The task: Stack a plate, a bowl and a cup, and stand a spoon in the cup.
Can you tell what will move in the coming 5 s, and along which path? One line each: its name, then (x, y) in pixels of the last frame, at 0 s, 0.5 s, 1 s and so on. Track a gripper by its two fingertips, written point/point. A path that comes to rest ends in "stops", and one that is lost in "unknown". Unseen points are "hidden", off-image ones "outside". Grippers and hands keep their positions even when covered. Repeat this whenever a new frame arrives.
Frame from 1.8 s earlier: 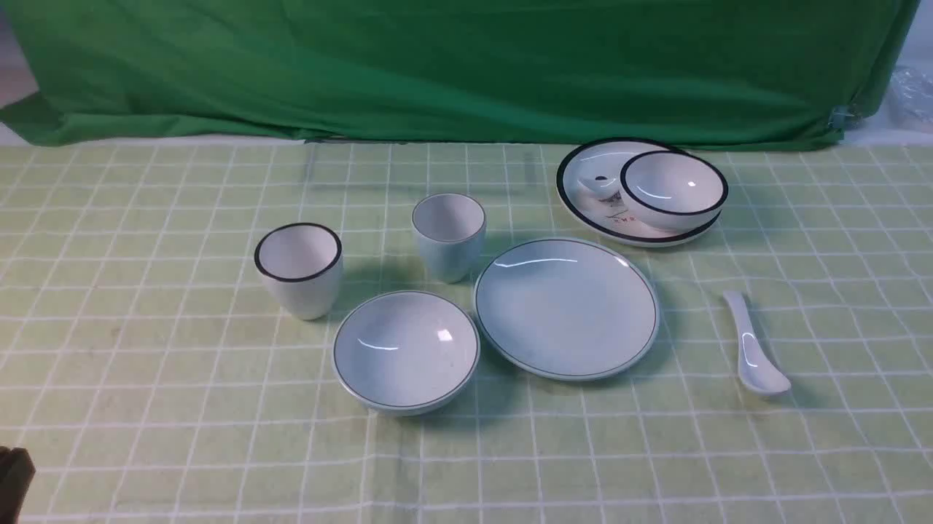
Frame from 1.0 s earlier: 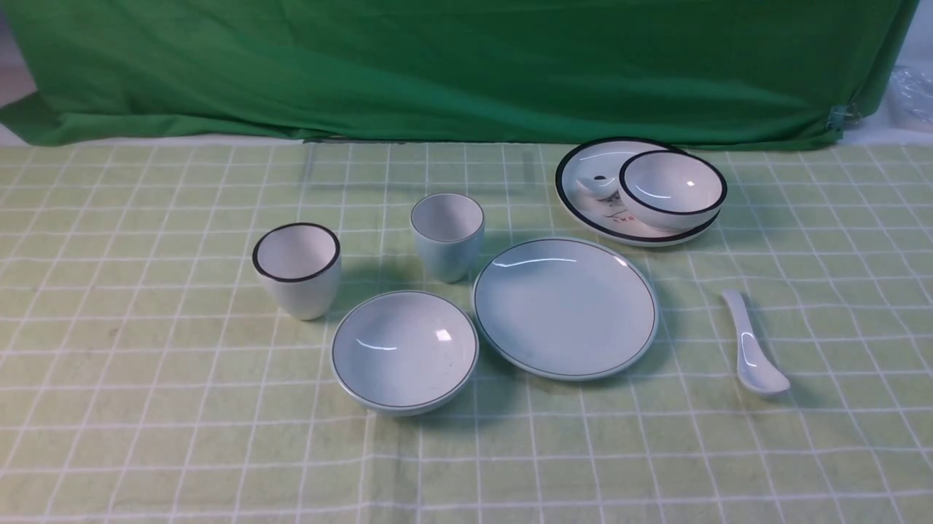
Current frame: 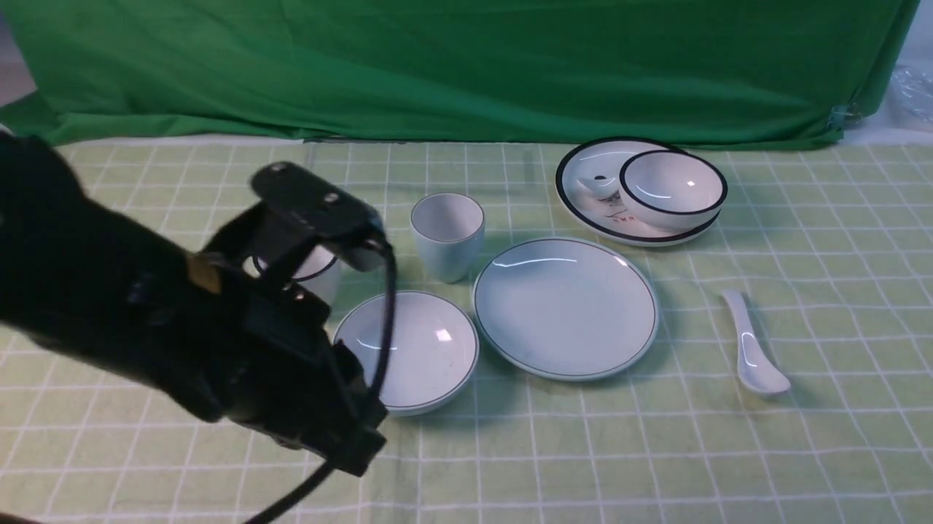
pale blue bowl: (405, 352) (405, 352) (405, 352) (464, 307) (533, 281) (561, 291) (575, 302) stops
pale blue cup: (448, 236) (448, 236) (448, 236) (448, 236) (448, 236) (448, 236) (448, 236) (448, 236) (439, 212) (531, 253) (572, 279)
robot's left gripper: (367, 411)/(369, 413) (445, 362)/(453, 371) (439, 376)/(464, 411) (469, 387)/(471, 390) (584, 322)/(586, 325) (602, 318)/(608, 328) (580, 267)/(608, 304) (449, 207)/(473, 240) (448, 261)/(451, 266) (579, 264)/(581, 268) (584, 303)/(587, 311)
robot's right gripper: outside outside (928, 493)/outside (930, 492)/outside (931, 488)/outside (919, 499)/outside (916, 502)/outside outside outside stops

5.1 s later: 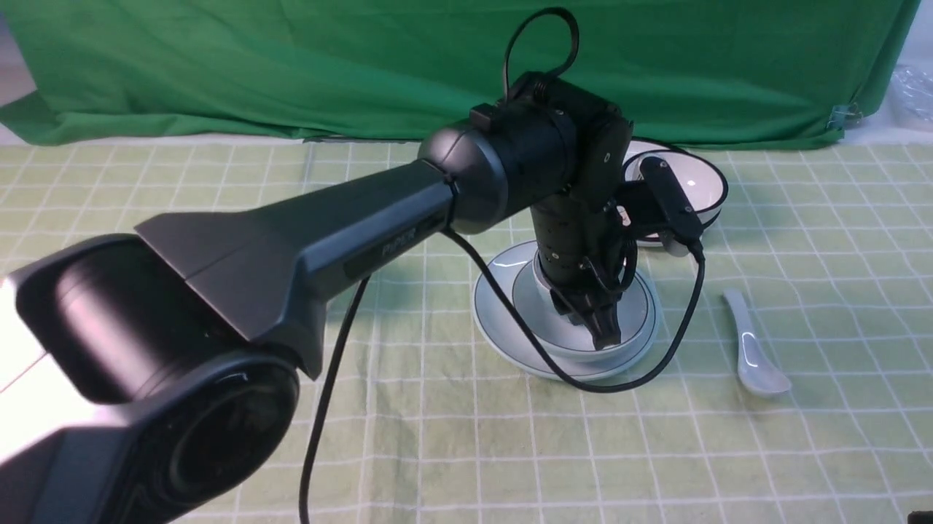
pale blue ceramic spoon: (755, 345) (755, 345) (755, 345) (755, 345) (778, 340) (674, 230) (588, 208) (585, 239) stops
robot's left gripper: (583, 300)/(588, 315) (576, 196)/(608, 250) (396, 186)/(396, 186) (247, 273)/(247, 273) (248, 275)/(248, 275) (237, 268)/(237, 268) (237, 270)/(237, 270) (219, 258)/(220, 258) (102, 416)/(102, 416) (186, 486)/(186, 487) (208, 516)/(208, 516)
robot's right gripper: outside (858, 433)/(914, 418) (730, 311)/(776, 307) (705, 309)/(742, 307) (727, 313)/(745, 311) (655, 148)/(678, 143) (576, 152)/(596, 147) (563, 175)/(607, 164) (647, 326)/(658, 320) (723, 482)/(728, 478) (844, 514)/(852, 514)

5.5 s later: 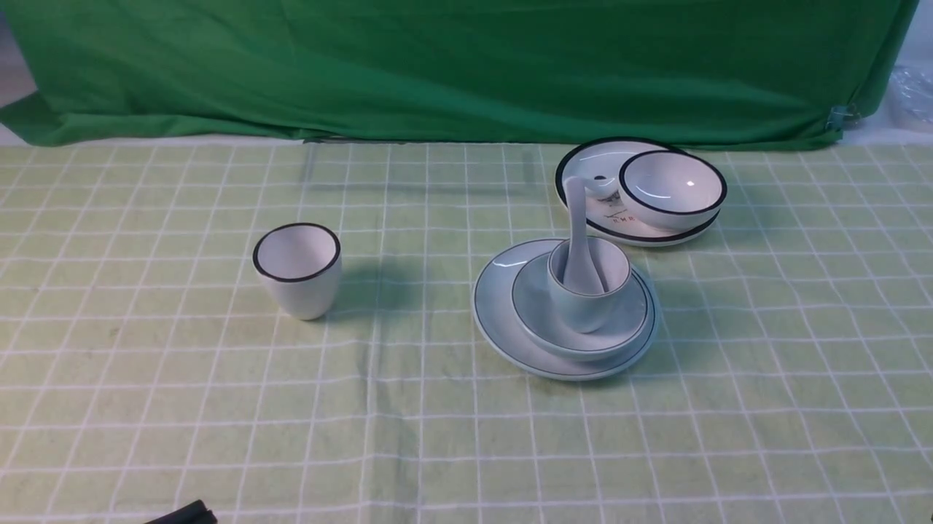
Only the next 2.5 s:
robot's left gripper: (208, 517)/(208, 517) (208, 517)/(209, 518) (208, 517)/(209, 518) (92, 419)/(92, 419) (19, 458)/(19, 458) (20, 459)/(20, 459)

